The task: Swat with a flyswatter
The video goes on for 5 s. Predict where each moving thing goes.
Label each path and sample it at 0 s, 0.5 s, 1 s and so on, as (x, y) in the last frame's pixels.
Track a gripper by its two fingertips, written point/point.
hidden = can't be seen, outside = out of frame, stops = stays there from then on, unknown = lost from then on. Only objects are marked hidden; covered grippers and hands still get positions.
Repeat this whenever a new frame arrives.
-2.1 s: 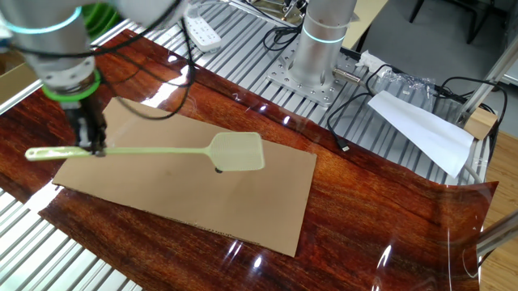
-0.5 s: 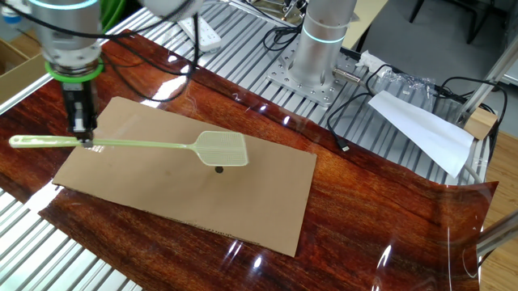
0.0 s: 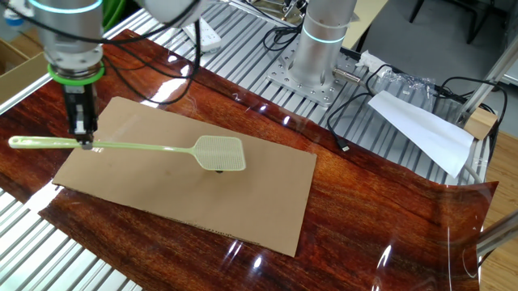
light green flyswatter: (128, 149) (126, 153) (126, 155) (126, 156) (127, 157) (127, 159) (128, 161) (126, 160) (127, 160) (129, 158) (130, 155)
gripper: (86, 146)/(87, 142) (86, 149)/(87, 145) (87, 149)/(87, 145) (88, 152)/(88, 148) (88, 152)/(88, 148) (88, 153)/(89, 149) stops

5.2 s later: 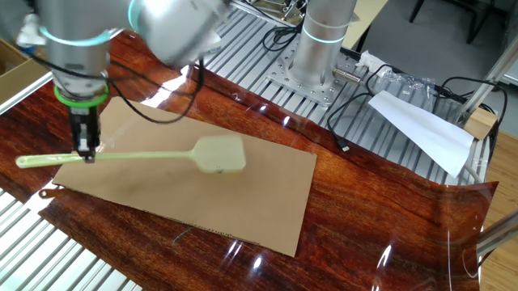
light green flyswatter: (131, 154) (130, 155) (129, 154) (132, 151) (136, 145) (152, 140) (158, 139) (166, 138) (172, 136) (172, 135) (181, 139)
gripper: (87, 159)/(87, 155) (87, 158)/(88, 154) (89, 157)/(89, 153) (90, 156)/(90, 152) (93, 153)/(93, 149) (110, 146)/(110, 142) (124, 143)/(125, 139) (132, 143)/(133, 139) (132, 143)/(132, 140) (135, 145)/(134, 141) (146, 152)/(144, 149)

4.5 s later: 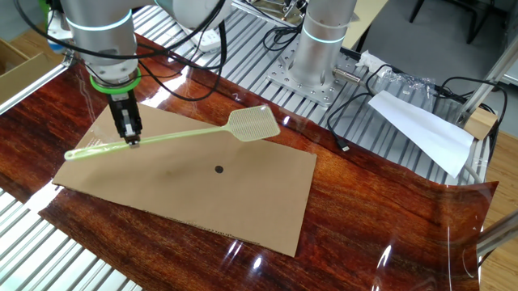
light green flyswatter: (172, 135) (181, 139) (187, 140) (186, 139) (188, 138) (192, 138) (193, 139) (194, 141) (197, 148) (196, 156) (191, 164)
gripper: (135, 145)/(134, 141) (146, 152)/(144, 149) (157, 156)/(154, 152) (159, 157)/(156, 153) (161, 157)/(158, 155) (170, 160)/(166, 157) (172, 161)/(168, 158) (171, 162)/(167, 159) (166, 164)/(164, 160) (159, 167)/(158, 163) (151, 169)/(150, 164)

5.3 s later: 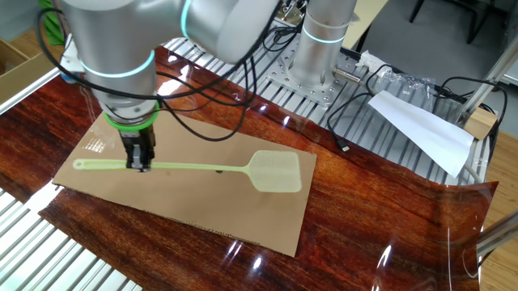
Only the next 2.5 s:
light green flyswatter: (187, 168) (185, 171) (189, 185) stops

